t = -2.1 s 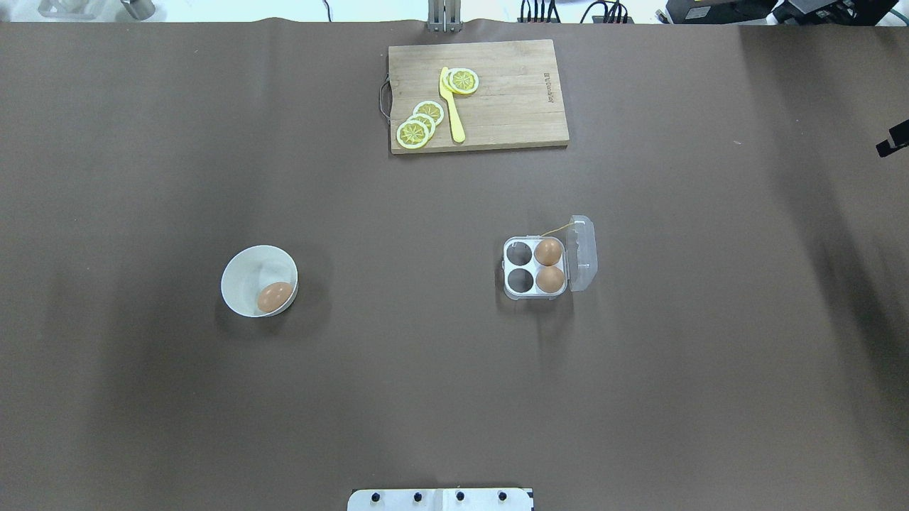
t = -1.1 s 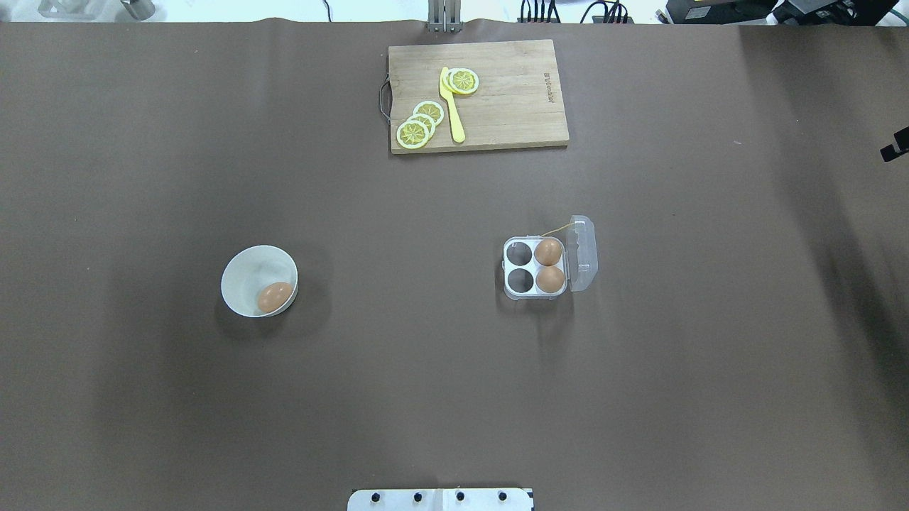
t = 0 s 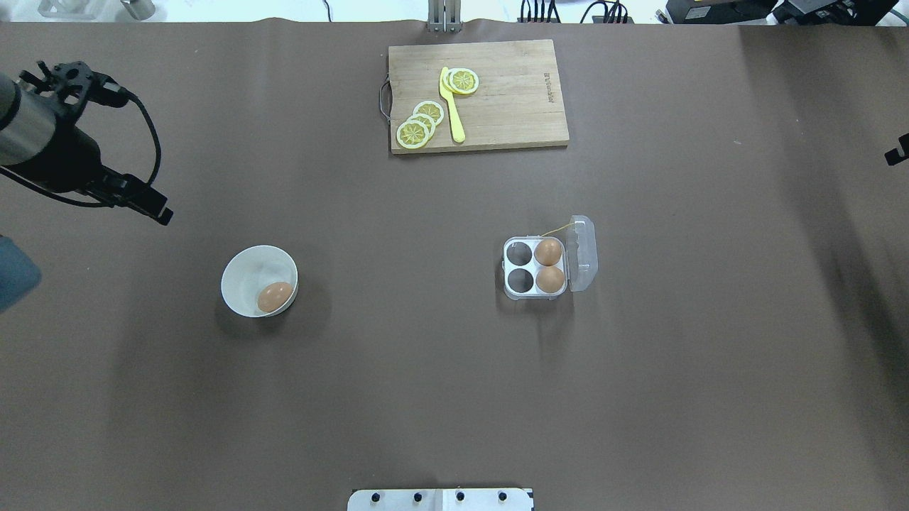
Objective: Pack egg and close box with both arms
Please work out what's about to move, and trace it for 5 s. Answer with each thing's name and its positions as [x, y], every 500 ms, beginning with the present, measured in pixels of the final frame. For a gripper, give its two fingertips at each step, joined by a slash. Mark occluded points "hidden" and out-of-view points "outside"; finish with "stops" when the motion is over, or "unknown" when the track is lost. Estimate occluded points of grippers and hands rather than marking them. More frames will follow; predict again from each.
robot's left gripper: [117, 201]/[167, 218] [190, 240]/[240, 257] [218, 256]/[263, 273] [233, 264]/[273, 279] [240, 266]/[276, 280] [247, 276]/[281, 290] [253, 285]/[283, 298] [256, 291]/[285, 305] [260, 292]/[288, 304] stops
robot's right gripper: [900, 159]/outside [908, 163]/outside outside stops

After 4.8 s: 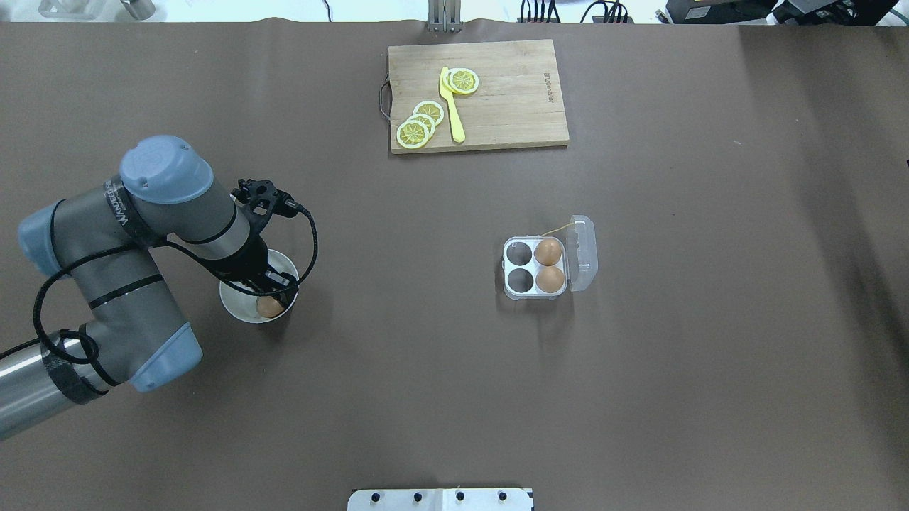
brown egg: [270, 304] [270, 304] [269, 289] [284, 255] [347, 220] [418, 203] [472, 207] [493, 216] [515, 224] [518, 228] [518, 240]
robot's left gripper: [263, 290]/[288, 302] [266, 292]/[287, 301] [262, 276]/[283, 285] [276, 240]/[298, 250] [335, 208]/[359, 212] [409, 181]/[433, 180] [466, 200]/[491, 197] [494, 208]/[519, 204] [500, 216]/[524, 213] [499, 220]/[524, 217] [500, 228]/[525, 225]

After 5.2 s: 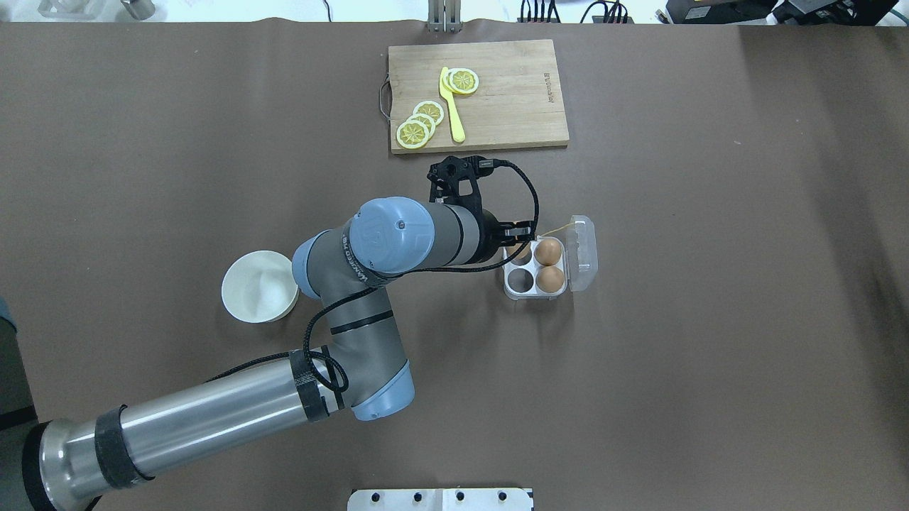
robot's left gripper: [502, 235]/[527, 233] [506, 243]/[532, 241] [493, 241]/[543, 237] [479, 223]/[528, 218] [391, 181]/[435, 174] [288, 131]/[328, 124] [193, 104]/[229, 104] [112, 97]/[147, 106] [80, 100]/[115, 113] stops
robot's right gripper: outside outside outside outside [891, 160]/outside [800, 176]/[827, 165] [689, 194]/[706, 182] [610, 210]/[623, 197] [584, 229]/[597, 214] [567, 228]/[581, 213] [556, 229]/[575, 210]

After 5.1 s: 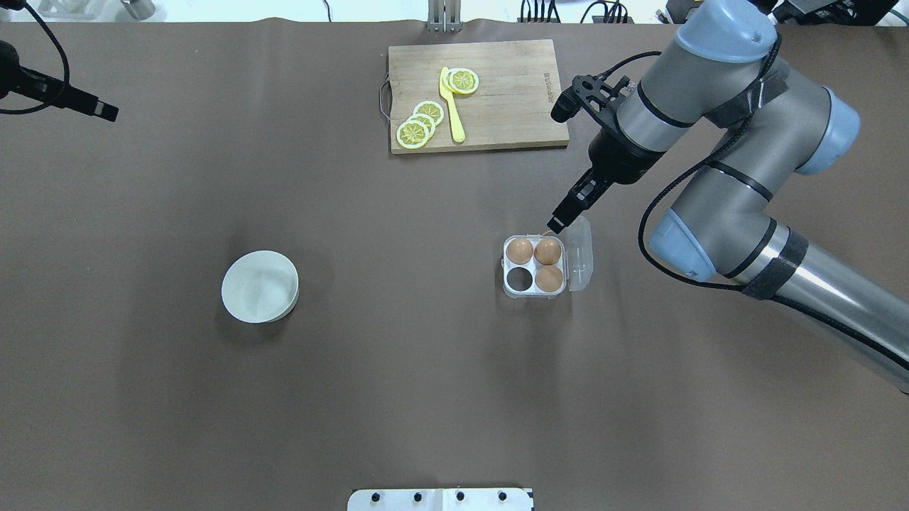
robot's left gripper: [78, 101]/[113, 115] [79, 102]/[114, 116] [81, 103]/[116, 116] [82, 102]/[117, 115] [81, 103]/[116, 117] [83, 105]/[117, 118] [73, 106]/[108, 119] outside/[30, 127] outside outside outside
robot's right gripper: [556, 227]/[576, 207] [580, 196]/[601, 179] [621, 192]/[636, 182] [611, 225]/[622, 217] [591, 240]/[603, 231] [560, 241]/[574, 230] [583, 221]/[609, 203] [703, 156]/[744, 141] [792, 98]/[841, 87] [867, 95]/outside outside

